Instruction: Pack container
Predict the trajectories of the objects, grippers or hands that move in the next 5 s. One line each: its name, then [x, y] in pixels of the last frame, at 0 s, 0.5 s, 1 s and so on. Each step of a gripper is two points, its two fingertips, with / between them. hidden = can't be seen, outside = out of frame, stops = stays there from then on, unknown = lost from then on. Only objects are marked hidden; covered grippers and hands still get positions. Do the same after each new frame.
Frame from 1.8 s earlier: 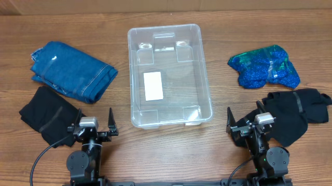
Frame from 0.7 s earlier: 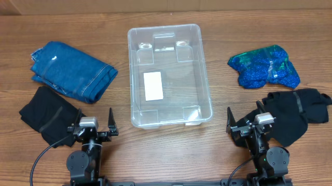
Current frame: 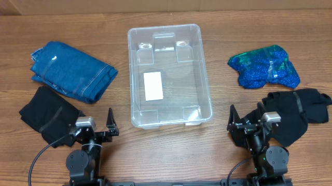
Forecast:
blue-green sequin garment: [265, 67] [265, 67] [264, 65] [262, 64] [260, 63] [218, 66] [176, 69] [156, 61] [158, 65] [160, 71] [160, 71]
left gripper: [81, 110]/[110, 108] [70, 99]/[92, 91] [70, 90]/[91, 83] [70, 81]/[90, 75] [70, 72]/[89, 67] stops
right gripper: [232, 105]/[259, 102] [244, 71]/[270, 70] [251, 71]/[270, 67] [259, 70]/[270, 64] [267, 70]/[270, 61] [224, 71]/[227, 63] [181, 73]/[185, 64] [160, 68]/[164, 60] [165, 64]/[165, 52] [201, 81]/[200, 67] [253, 111]/[254, 97]

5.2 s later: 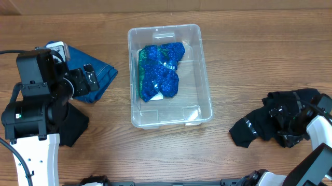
long black garment bundle: [268, 127] [258, 111] [234, 56] [192, 51] [185, 60] stops
rolled black garment: [299, 105] [298, 103] [298, 103] [298, 103] [298, 103] [298, 103] [295, 101] [293, 99] [265, 97] [200, 94] [168, 97]
right gripper: [274, 123]/[276, 110] [269, 112]/[272, 104] [241, 63]/[243, 55] [199, 56]/[200, 48] [194, 55]/[195, 44] [206, 49]/[206, 31] [239, 72]/[240, 58] [272, 96]/[274, 86] [265, 107]/[268, 99] [198, 100]/[200, 92] [167, 100]/[169, 93]

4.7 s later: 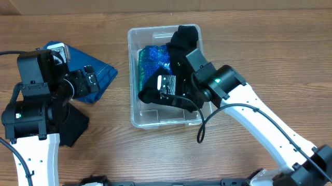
rolled black garment: [169, 92] [168, 102] stops
flat folded black garment: [54, 117] [54, 117] [54, 117] [54, 117] [54, 117] [54, 117] [54, 117] [54, 116] [55, 115] [59, 109] [89, 90]
left gripper: [70, 73]/[90, 68] [70, 73]/[90, 68] [70, 74]/[90, 69] [70, 74]/[90, 69] [70, 75]/[90, 70] [56, 83]/[75, 77] [39, 103]/[54, 94] [41, 117]/[51, 108] [45, 119]/[53, 111] [47, 114]/[52, 109] [78, 97]/[81, 92]
right gripper: [167, 96]/[169, 89] [166, 104]/[168, 96] [173, 72]/[174, 62] [178, 44]/[179, 31] [177, 41]/[177, 28] [208, 46]/[211, 32] [245, 55]/[251, 38] stops

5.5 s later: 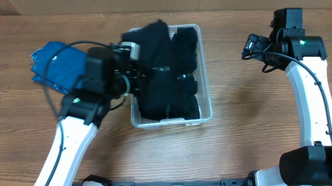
flat folded black garment: [153, 61] [182, 87] [181, 88] stops
folded blue jeans: [74, 72] [74, 72] [74, 72] [74, 72] [74, 72] [76, 73] [77, 74] [140, 59] [176, 58] [170, 67] [168, 71]
left gripper: [146, 75]/[148, 70] [182, 93]/[183, 84] [179, 66]/[184, 52] [182, 90]/[187, 70] [86, 63]/[95, 53] [79, 74]/[86, 66] [72, 86]/[78, 80] [132, 71]/[135, 66] [168, 72]/[171, 65] [161, 66]/[165, 56] [157, 53]/[164, 40]

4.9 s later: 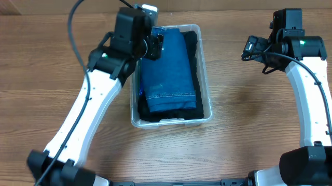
left gripper: [155, 53]/[161, 39] [169, 55]/[178, 43] [169, 58]/[179, 50] [108, 35]/[115, 19] [84, 69]/[95, 57] [73, 129]/[92, 119] [76, 138]/[94, 129] [76, 138]/[94, 129] [76, 138]/[94, 129] [77, 132]/[99, 124] [83, 108]/[114, 108]
right gripper: [244, 56]/[251, 39] [244, 56]/[251, 39] [244, 56]/[251, 39] [225, 47]/[227, 29] [226, 69]/[233, 57] [233, 110]/[256, 115] [236, 112]/[258, 116] [233, 104]/[263, 98] [231, 106]/[259, 101] stops

